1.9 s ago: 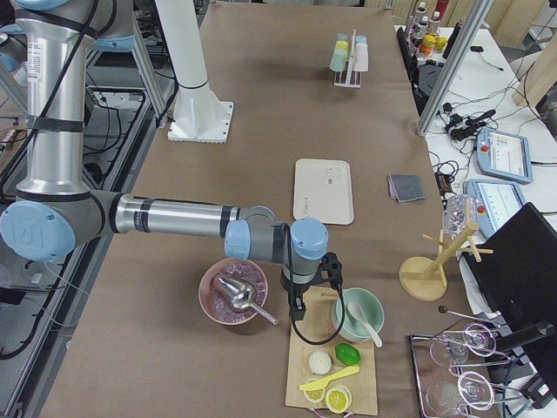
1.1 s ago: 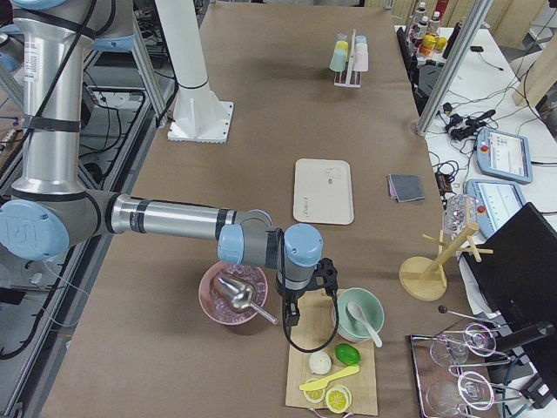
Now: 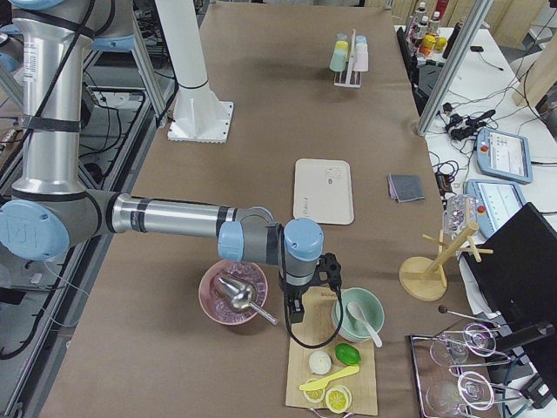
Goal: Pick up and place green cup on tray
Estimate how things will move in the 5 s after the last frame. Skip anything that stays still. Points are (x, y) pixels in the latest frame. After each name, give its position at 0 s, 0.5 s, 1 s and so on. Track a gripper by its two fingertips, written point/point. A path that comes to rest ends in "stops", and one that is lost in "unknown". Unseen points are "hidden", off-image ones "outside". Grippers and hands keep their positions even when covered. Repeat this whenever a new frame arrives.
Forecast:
robot's left gripper: outside outside outside outside outside (319, 17)/(319, 24) (311, 37)/(303, 47) (309, 44)/(294, 56) (312, 45)/(298, 54) (321, 45)/(311, 47) (325, 52)/(318, 48)
robot's right gripper: (289, 284)/(294, 316) (292, 282)/(298, 313) (295, 280)/(301, 311) (307, 265)/(311, 294) (319, 243)/(321, 269) (337, 224)/(339, 247) (346, 207)/(348, 228) (345, 209)/(347, 228) (338, 210)/(339, 229) (329, 211)/(329, 230) (324, 208)/(324, 225)

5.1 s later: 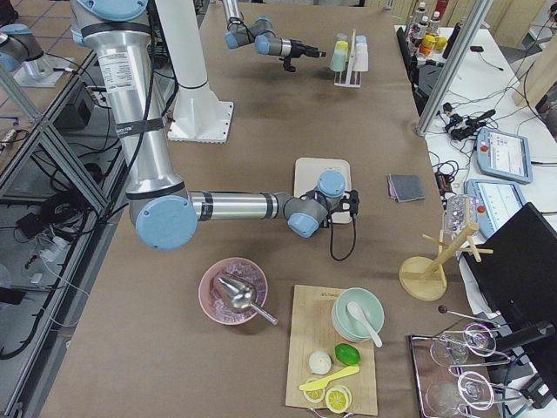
cream rectangular tray: (323, 190) (323, 188) (323, 187) (323, 184) (324, 179) (324, 172) (320, 152) (315, 131) (313, 120) (313, 116) (313, 113)
green cup: (339, 60) (339, 60) (339, 60) (339, 60) (339, 60) (339, 60) (340, 58) (341, 56) (342, 51) (343, 44) (343, 34)
robot's left gripper: (325, 54)/(318, 50) (327, 58)/(320, 52) (329, 63)/(323, 55) (334, 63)/(326, 55) (339, 63)/(331, 55) (341, 63)/(333, 56) (342, 63)/(335, 55) (344, 60)/(338, 54) (348, 54)/(342, 49) (348, 49)/(342, 43) (347, 35)/(343, 29)
robot's right gripper: (324, 208)/(324, 224) (323, 214)/(323, 216) (323, 215)/(322, 217) (322, 213)/(322, 217) (322, 213)/(322, 215) (324, 200)/(324, 201) (323, 172)/(323, 173) (315, 148)/(315, 149) (314, 138)/(314, 139) (314, 135)/(314, 136) (314, 131)/(314, 133)

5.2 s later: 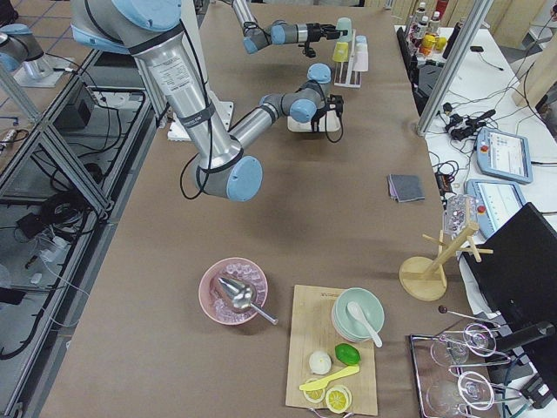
cream rectangular tray: (313, 112) (312, 115) (311, 119) (310, 121) stops
green cup: (344, 30) (340, 47) (335, 63) (327, 72) (318, 81) (315, 91) (315, 101) (317, 106) (319, 111) stops
robot's left gripper: (347, 32)/(343, 28) (345, 45)/(340, 48) (343, 58)/(335, 68) (336, 74)/(324, 85) (326, 85)/(313, 92) (320, 98)/(307, 101) (322, 109)/(310, 111) (325, 112)/(313, 115) (324, 114)/(312, 117) stops
robot's right gripper: (314, 132)/(314, 133) (312, 136)/(312, 137) (310, 140)/(310, 141) (310, 138)/(310, 145) (309, 139)/(308, 155) (314, 153)/(313, 169) (322, 175)/(324, 191) (321, 217)/(322, 238) (299, 259)/(300, 287) (290, 269)/(290, 299) (289, 267)/(289, 297)

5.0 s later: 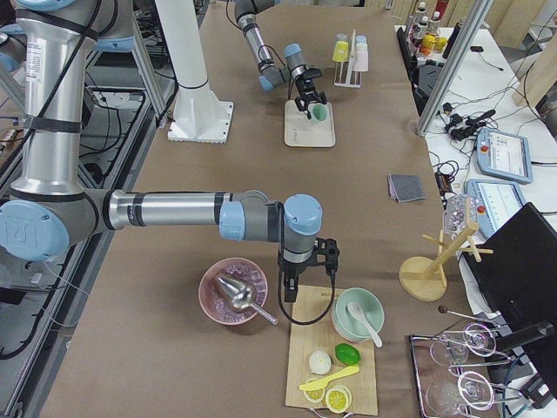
robot's left gripper: (323, 116)/(311, 119) (324, 114)/(308, 118) (325, 110)/(307, 114) (325, 100)/(307, 104) (340, 81)/(323, 89) (356, 40)/(344, 53) (354, 12)/(350, 23) outside outside stops

